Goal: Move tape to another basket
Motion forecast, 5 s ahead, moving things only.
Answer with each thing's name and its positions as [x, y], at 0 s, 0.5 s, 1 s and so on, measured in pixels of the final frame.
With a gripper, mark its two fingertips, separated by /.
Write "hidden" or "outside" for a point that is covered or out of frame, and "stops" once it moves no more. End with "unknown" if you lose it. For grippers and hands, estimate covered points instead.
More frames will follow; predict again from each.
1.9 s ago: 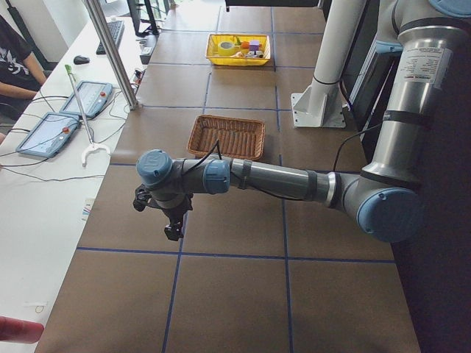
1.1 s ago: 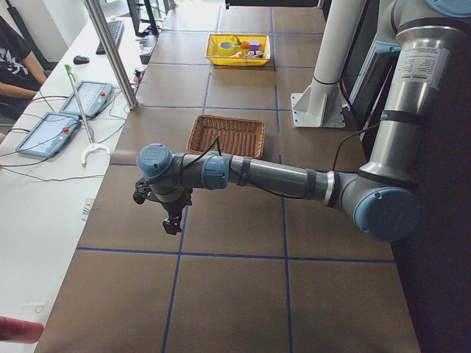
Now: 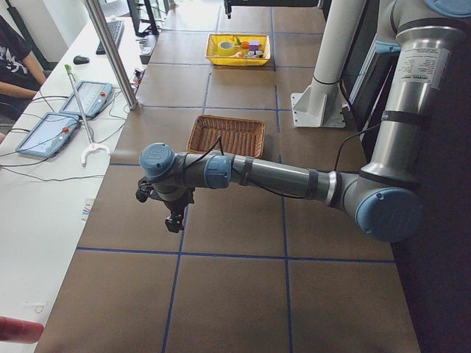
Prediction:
yellow tape roll: [226, 49] [226, 49] [226, 49] [224, 46] [221, 43] [220, 40] [226, 35] [231, 31] [238, 27] [247, 24] [253, 24]
robot's left gripper: [183, 228]/[192, 204] [185, 227]/[194, 203] [185, 224]/[194, 200] [185, 223]/[194, 199] [184, 223]/[194, 199] [182, 218]/[192, 194] [187, 187]/[192, 164] [206, 121]/[206, 100] [227, 87]/[224, 66] [238, 63]/[233, 41] [246, 48]/[240, 28]
robot's right gripper: [230, 20]/[228, 15] [227, 31]/[225, 27] [227, 42]/[225, 36] [225, 48]/[223, 42] [224, 47]/[224, 46] [221, 37]/[221, 36] [222, 30]/[223, 30] [231, 31]/[232, 32] [242, 32]/[243, 33] [250, 30]/[251, 33] [261, 34]/[262, 37]

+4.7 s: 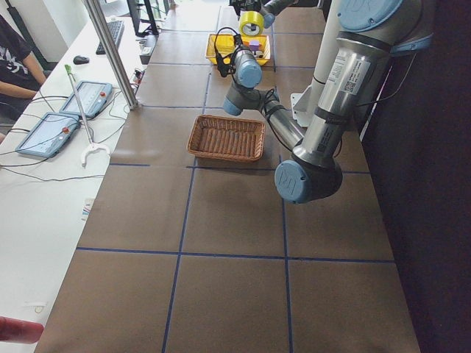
yellow tape roll: [251, 24] [255, 25] [259, 25] [260, 27] [261, 30] [261, 31] [260, 33] [256, 36] [252, 39] [244, 58] [233, 94]
robot's left gripper: [241, 56]/[236, 35] [248, 44]/[243, 24] [255, 40]/[249, 20] [257, 36]/[251, 17] [257, 34]/[252, 16] [258, 33]/[252, 16] [255, 28]/[254, 23] [255, 26]/[255, 26] [255, 25]/[255, 25] [241, 47]/[241, 47] [231, 89]/[231, 89]
robot's right gripper: [255, 31]/[256, 34] [262, 34]/[263, 37] [262, 35]/[263, 38] [263, 37]/[264, 40] [264, 39]/[266, 43] [264, 41]/[265, 45] [263, 42]/[265, 45] [261, 36]/[266, 49] [258, 32]/[263, 47] [237, 23]/[242, 35] [226, 22]/[230, 28]

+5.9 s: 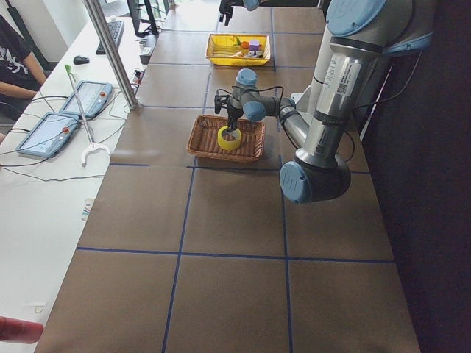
robot's left gripper: [229, 130]/[229, 130] [232, 133]/[232, 133] [231, 135]/[231, 127] [223, 132]/[226, 118] [207, 163]/[217, 148] [180, 227]/[196, 205] [182, 241]/[195, 216] [186, 237]/[197, 212] [186, 233]/[197, 208] [189, 231]/[200, 206] [195, 236]/[205, 211]
robot's right gripper: [222, 23]/[227, 26] [222, 24]/[227, 27] [222, 26]/[227, 29] [219, 26]/[224, 27] [221, 15]/[222, 12] [232, 1]/outside [235, 1]/outside [235, 3]/outside stops

